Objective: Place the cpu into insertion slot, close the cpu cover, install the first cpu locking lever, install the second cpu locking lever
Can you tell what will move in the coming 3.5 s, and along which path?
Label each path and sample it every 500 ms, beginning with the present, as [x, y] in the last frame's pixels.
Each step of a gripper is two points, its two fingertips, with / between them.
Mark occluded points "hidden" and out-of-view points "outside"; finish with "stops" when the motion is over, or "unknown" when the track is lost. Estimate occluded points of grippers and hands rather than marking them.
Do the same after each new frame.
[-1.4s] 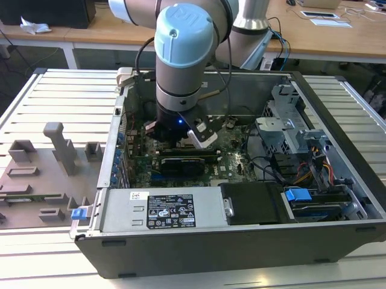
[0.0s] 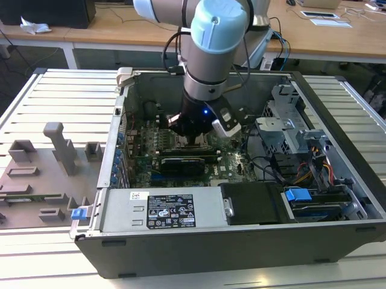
gripper: [191, 142]/[191, 142] [191, 141]/[191, 141] [192, 137]/[191, 137] [192, 132]/[192, 132] [193, 127]/[192, 127] [193, 123]/[193, 123] [193, 118]/[193, 118] [193, 117]/[193, 117]

